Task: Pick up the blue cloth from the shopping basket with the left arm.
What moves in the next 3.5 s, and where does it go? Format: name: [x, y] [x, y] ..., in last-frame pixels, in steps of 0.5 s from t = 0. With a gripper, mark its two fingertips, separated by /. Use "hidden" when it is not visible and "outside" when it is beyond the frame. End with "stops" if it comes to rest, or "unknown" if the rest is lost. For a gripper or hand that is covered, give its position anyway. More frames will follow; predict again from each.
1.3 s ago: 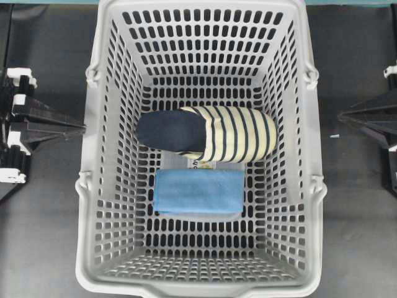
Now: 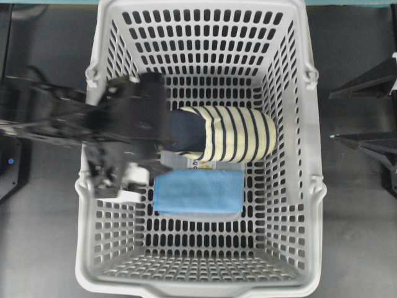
blue cloth: [198, 192] [198, 192] [198, 193] [198, 194] [202, 179] [206, 163] [211, 164] [217, 164]
left gripper: [171, 117]/[172, 169] [190, 150]/[185, 199] [196, 171]/[191, 205] [193, 184]/[191, 194] [195, 164]/[194, 174] [198, 144]/[196, 153] [203, 145]/[201, 154] [208, 145]/[207, 154]
right gripper: [329, 95]/[331, 137] [330, 95]/[331, 137] [332, 95]/[332, 137] [335, 94]/[335, 137] [337, 93]/[339, 136] [339, 92]/[342, 135] [341, 92]/[345, 135] [343, 92]/[347, 135]

